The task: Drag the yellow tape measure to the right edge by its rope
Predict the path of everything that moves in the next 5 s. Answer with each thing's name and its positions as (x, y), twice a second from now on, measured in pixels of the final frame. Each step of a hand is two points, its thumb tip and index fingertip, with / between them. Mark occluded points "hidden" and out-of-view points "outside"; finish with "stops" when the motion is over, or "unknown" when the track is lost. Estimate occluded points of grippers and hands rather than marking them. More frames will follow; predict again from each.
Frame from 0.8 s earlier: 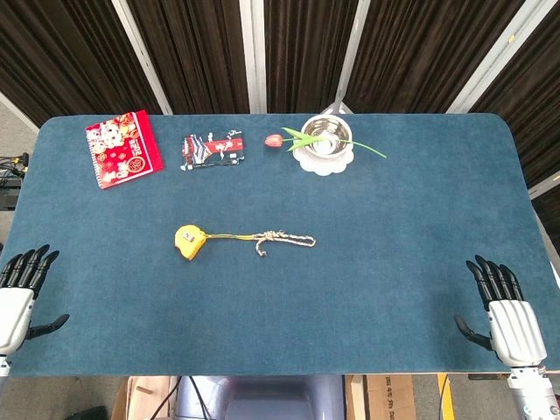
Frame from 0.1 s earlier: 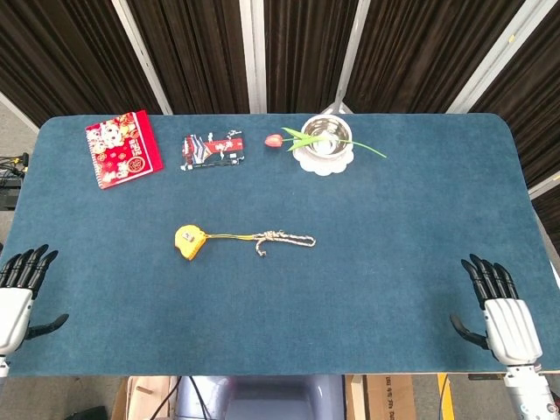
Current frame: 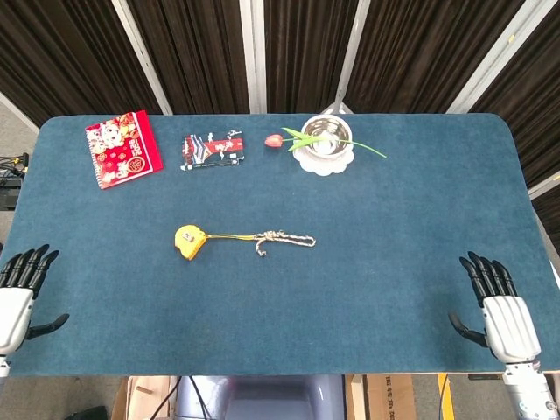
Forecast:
yellow tape measure: (191, 241) (191, 241) (191, 241) (191, 241) (191, 241) (191, 241) (191, 241) (191, 241) (191, 241) (210, 242) (262, 243)
knotted braided rope: (283, 239) (283, 239) (283, 239) (283, 239) (283, 239) (283, 239) (283, 239) (283, 239) (283, 240) (303, 235) (354, 226)
right robot hand: (449, 313)/(460, 257) (409, 277)/(409, 229) (339, 260)/(337, 238) (322, 254)/(321, 238) (311, 250)/(311, 238) (307, 249)/(308, 240) (306, 248)/(307, 241) (306, 246)/(307, 241) (307, 245)/(309, 240) (331, 239)/(333, 233) (384, 227)/(388, 221)

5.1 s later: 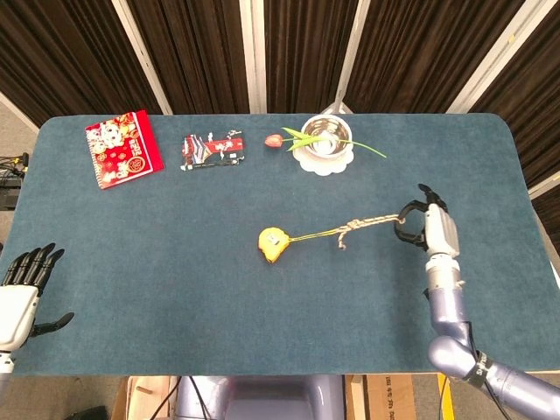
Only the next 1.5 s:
yellow tape measure: (274, 243) (342, 239) (397, 236) (417, 235)
knotted braided rope: (366, 224) (435, 213) (488, 209) (505, 212)
right robot hand: (396, 225)/(400, 218) (467, 211)/(472, 204) (517, 206)/(522, 200) (528, 213)/(532, 206)

